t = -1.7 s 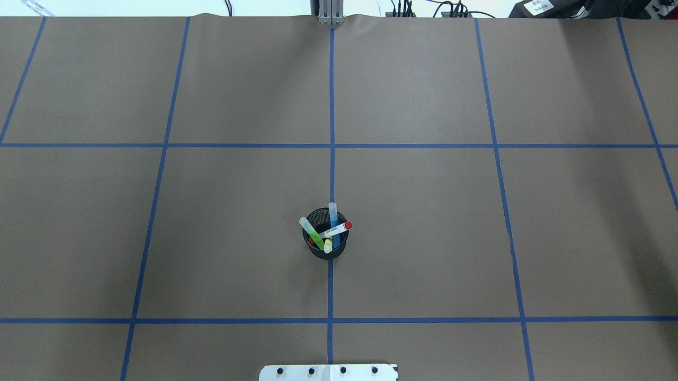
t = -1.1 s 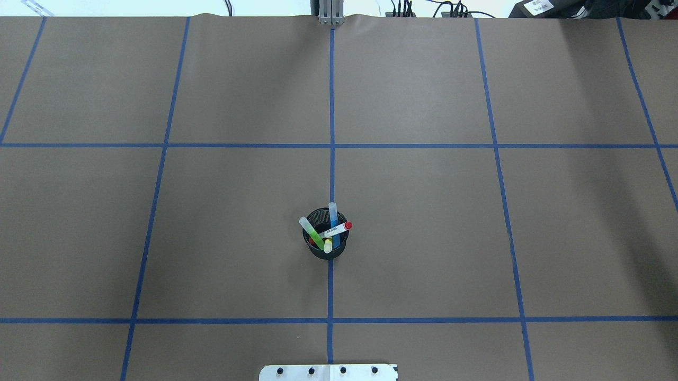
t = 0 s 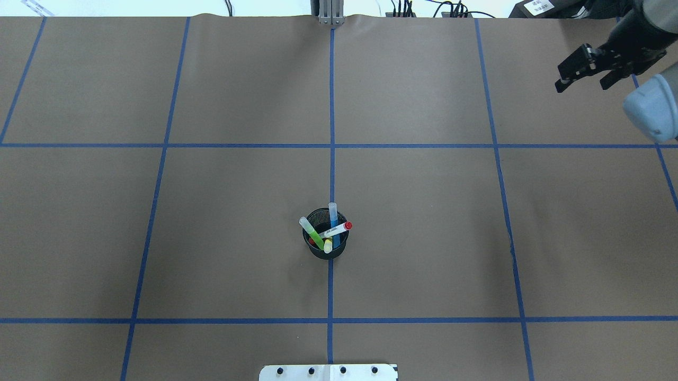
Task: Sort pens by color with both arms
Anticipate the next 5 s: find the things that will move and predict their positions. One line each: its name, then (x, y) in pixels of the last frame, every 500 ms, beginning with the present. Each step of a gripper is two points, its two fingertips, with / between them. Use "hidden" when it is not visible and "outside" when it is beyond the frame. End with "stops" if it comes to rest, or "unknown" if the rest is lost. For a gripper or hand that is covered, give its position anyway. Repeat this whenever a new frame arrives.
robot's right gripper: (556, 90)/(598, 87) (466, 98)/(509, 102) (407, 108)/(452, 113) (368, 131)/(414, 129) (317, 139)/(362, 133) (307, 159)/(351, 151) (314, 183)/(356, 174) (315, 194)/(354, 185) (316, 208)/(351, 200) (321, 211)/(348, 206) (330, 212)/(342, 209)

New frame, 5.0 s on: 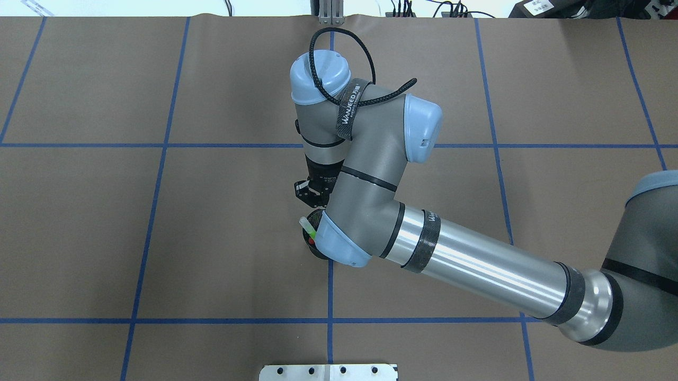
black mesh pen cup: (325, 234) (330, 235) (331, 236) (333, 236) (342, 232) (347, 230) stops
blue pen: hidden hidden hidden (345, 199) (349, 186) (359, 166) (373, 151) (369, 146) (370, 157) (371, 167) (387, 164)
red and white marker: (331, 233) hidden hidden (331, 228) (335, 221) (340, 218) stops
green highlighter: (312, 233) (318, 235) (320, 235) (323, 233) (333, 231) (339, 230) stops
yellow highlighter: hidden hidden hidden (336, 243) (347, 235) (355, 230) stops
robot's right gripper: (330, 212)/(342, 209) (332, 212)/(340, 211) (329, 212)/(337, 211) (337, 192)/(346, 191) (348, 160)/(356, 159) (350, 145)/(359, 145) (369, 130)/(377, 129) (364, 123)/(372, 123) (367, 137)/(375, 136) (369, 145)/(378, 143) (359, 140)/(392, 135)

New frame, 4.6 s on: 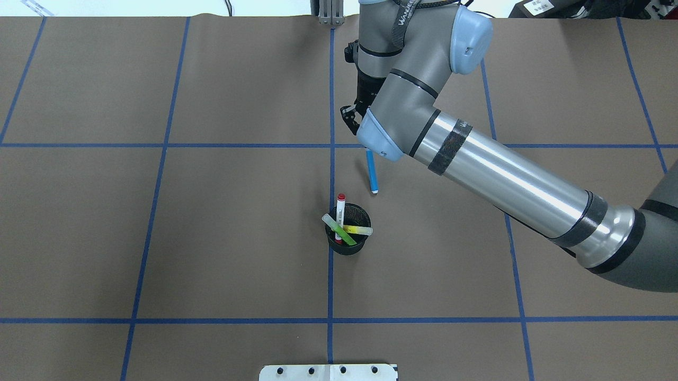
blue pen: (371, 168) (390, 164) (402, 161) stops
robot's left gripper: outside outside outside (39, 99)/(82, 99) (137, 115)/(184, 106) (207, 132)/(255, 119) (250, 149)/(297, 137) (295, 168)/(339, 158) (322, 180)/(364, 171) (325, 188)/(362, 180) (328, 195)/(362, 189)
robot's right gripper: (368, 145)/(379, 143) (358, 137)/(396, 131) (404, 119)/(444, 114) (453, 87)/(497, 88) (469, 85)/(516, 84) (465, 91)/(512, 88) stops

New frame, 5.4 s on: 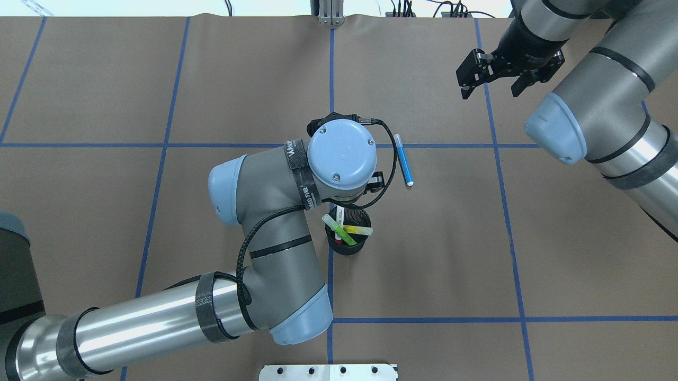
robot's left gripper: (327, 196)/(358, 191) (327, 195)/(355, 194) (326, 201)/(355, 201) (330, 211)/(357, 212) (330, 212)/(356, 213) (333, 212)/(355, 213) (335, 211)/(353, 212) (332, 210)/(353, 211) (331, 202)/(352, 203) (329, 197)/(349, 198) (331, 197)/(347, 198)

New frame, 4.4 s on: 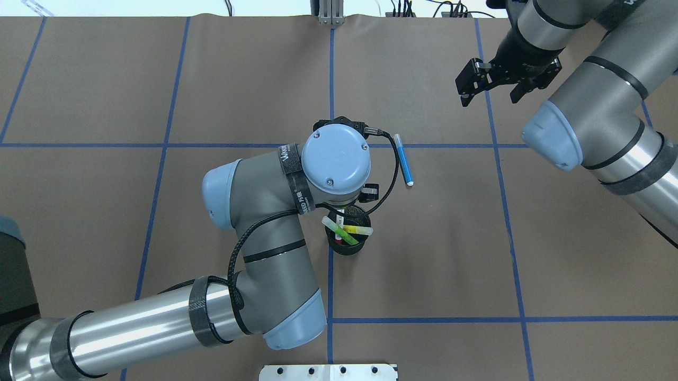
red and white marker: (340, 218) (340, 218) (338, 218) (337, 218) (338, 214) (345, 199) (353, 181) (355, 164) (361, 131) (363, 141) (370, 152)
robot's left gripper: (329, 197)/(350, 198) (331, 197)/(347, 198) (330, 196)/(344, 197) (332, 195)/(341, 196) (336, 195)/(344, 195) (340, 190)/(348, 191) (345, 147)/(353, 147) (345, 110)/(354, 109) (355, 104)/(362, 103) (358, 116)/(365, 116) (365, 129)/(372, 129)

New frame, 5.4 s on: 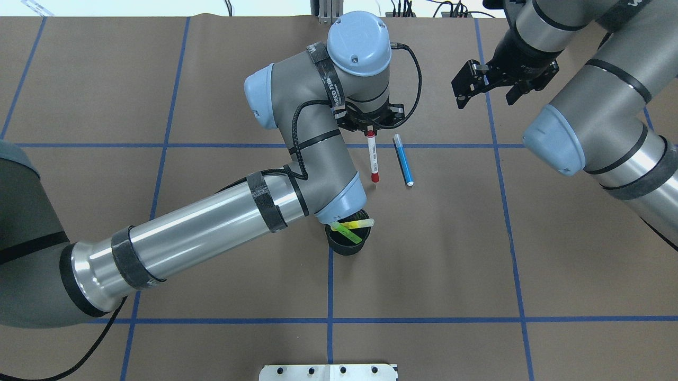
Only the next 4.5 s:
robot's left gripper: (368, 132)/(374, 132) (366, 131)/(381, 130) (353, 144)/(372, 143) (312, 165)/(332, 167) (297, 175)/(316, 179) (272, 184)/(291, 188) (238, 172)/(257, 177) (225, 165)/(244, 171) (224, 164)/(243, 170) (220, 158)/(239, 164)
robot's right gripper: (460, 105)/(506, 101) (460, 105)/(506, 101) (454, 107)/(499, 103) (439, 106)/(484, 105) (436, 107)/(480, 106) (399, 109)/(445, 114) (348, 104)/(391, 124) (325, 130)/(367, 150) (311, 160)/(356, 173) (311, 164)/(350, 189)

